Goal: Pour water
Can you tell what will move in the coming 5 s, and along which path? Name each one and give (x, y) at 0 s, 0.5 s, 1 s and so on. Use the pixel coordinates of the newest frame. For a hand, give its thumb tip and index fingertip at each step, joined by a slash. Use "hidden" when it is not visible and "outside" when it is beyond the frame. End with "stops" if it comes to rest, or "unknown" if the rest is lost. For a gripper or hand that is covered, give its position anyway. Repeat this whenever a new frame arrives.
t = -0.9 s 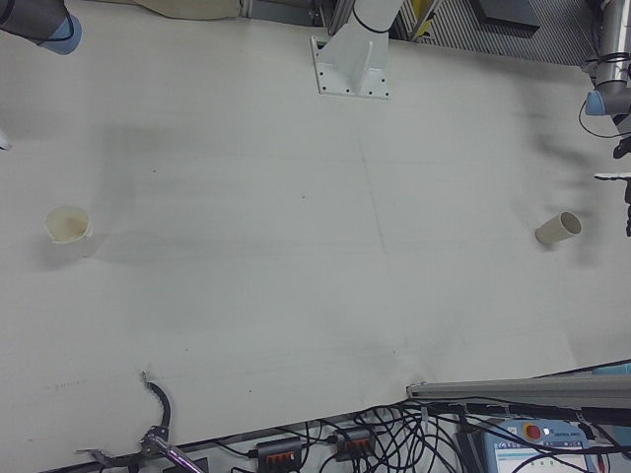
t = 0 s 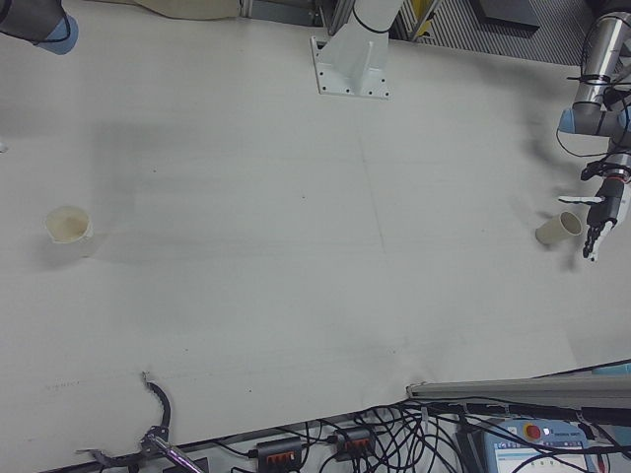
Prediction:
cream paper cup with bent rim: (71, 231) (71, 231) (71, 231) (71, 231) (71, 231) (71, 231) (71, 231) (71, 231) (80, 233) (93, 236) (105, 220)
beige paper cup: (558, 229) (557, 229) (556, 229) (555, 229) (559, 222) (562, 214) (566, 208) (571, 205) (574, 203) (575, 202) (545, 206)
left robot hand: (6, 149)/(0, 204) outside outside outside outside outside outside (43, 202)/(5, 267) (66, 207)/(48, 267) (100, 215)/(109, 267) (117, 209)/(140, 263)
right robot hand: (559, 199)/(593, 259) (553, 201)/(584, 252) (548, 203)/(575, 245) (542, 205)/(566, 238) (546, 202)/(570, 231) (549, 199)/(574, 223) (554, 195)/(580, 218) (560, 191)/(587, 215) (564, 189)/(591, 213) (564, 188)/(591, 212) (533, 191)/(559, 217)

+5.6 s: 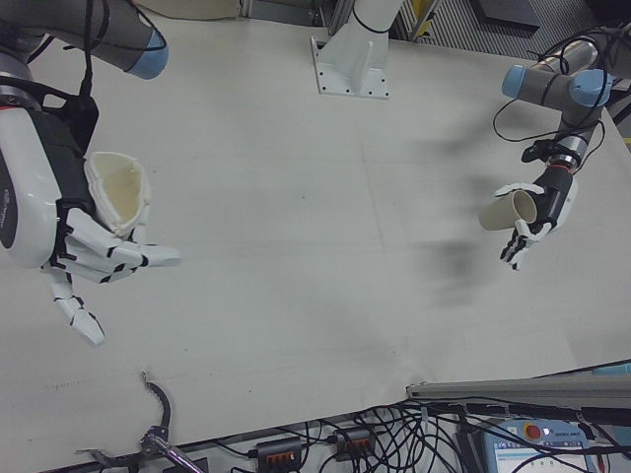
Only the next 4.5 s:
cream paper cup with bent rim: (119, 200) (249, 182) (378, 163) (430, 145) (396, 125) (325, 135) (199, 186) (74, 236) (5, 265) (7, 268)
beige paper cup: (508, 211) (474, 200) (440, 190) (435, 185) (461, 187) (489, 192) (520, 201) (551, 210) (567, 216) (566, 219)
left robot hand: (138, 203)/(178, 258) (255, 185)/(313, 219) (373, 167)/(447, 179) (422, 147)/(499, 158) (398, 124)/(462, 156) (332, 129)/(383, 169) (207, 173)/(245, 203) (82, 217)/(106, 236) (12, 243)/(30, 255) (14, 243)/(35, 254)
right robot hand: (495, 194)/(519, 223) (462, 182)/(482, 211) (429, 169)/(446, 200) (424, 164)/(441, 195) (449, 168)/(469, 198) (476, 175)/(499, 202) (507, 186)/(530, 211) (538, 197)/(560, 219) (554, 205)/(577, 225) (552, 208)/(574, 228)

